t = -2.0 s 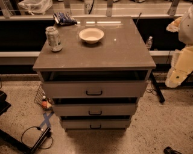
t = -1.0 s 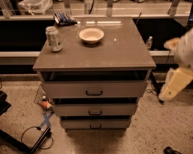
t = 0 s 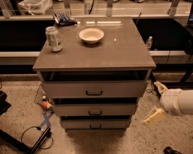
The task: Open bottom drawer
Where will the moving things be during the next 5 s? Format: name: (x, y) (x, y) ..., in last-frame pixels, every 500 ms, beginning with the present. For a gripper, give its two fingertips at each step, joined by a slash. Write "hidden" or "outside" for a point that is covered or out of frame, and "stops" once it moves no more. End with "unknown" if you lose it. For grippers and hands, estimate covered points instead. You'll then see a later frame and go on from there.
robot gripper: (154, 83)/(143, 123) (154, 82)/(142, 121) (146, 92)/(134, 129) (138, 102)/(125, 137) (132, 108)/(119, 138) (130, 110)/(117, 139) (126, 114)/(114, 142) (122, 120)/(112, 146) (118, 121)/(109, 147) (116, 119)/(108, 144) (115, 116)/(108, 140)

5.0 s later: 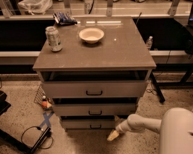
gray drawer with black handle: (95, 122) (95, 122) (95, 122) (95, 122) (95, 122) (95, 122) (95, 124) (95, 125) (95, 126) (95, 128) (95, 130)
robot gripper: (115, 116)/(108, 140) (114, 116)/(108, 140) (113, 117)/(106, 139) (112, 117)/(105, 137) (111, 117)/(104, 135) (110, 117)/(104, 133) (108, 120)/(105, 129) (107, 122)/(105, 129) (106, 124)/(105, 130) (106, 129)/(105, 134) (106, 133)/(105, 138)

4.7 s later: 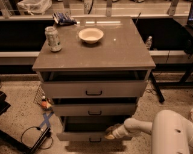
gray drawer with black handle: (95, 129) (94, 130) (95, 131) (95, 133) (95, 135) stops
robot gripper: (106, 131)/(105, 137) (106, 134)/(106, 139) (107, 136)/(106, 142) (107, 140)/(106, 146) (107, 149)/(107, 152) (107, 149)/(107, 152) (107, 149)/(106, 152) (107, 145)/(107, 147) (109, 138)/(109, 140) (111, 134)/(112, 136) (112, 137)/(112, 139)

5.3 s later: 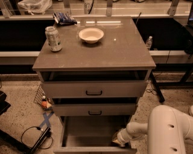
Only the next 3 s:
gray drawer with black handle: (95, 136) (95, 137) (95, 139) (95, 140) stops
robot gripper: (112, 139)/(112, 141) (110, 142)/(110, 144) (107, 147)/(108, 149) (106, 150)/(106, 152) (105, 152)/(105, 153) (104, 152)/(105, 153) (104, 148)/(105, 153)

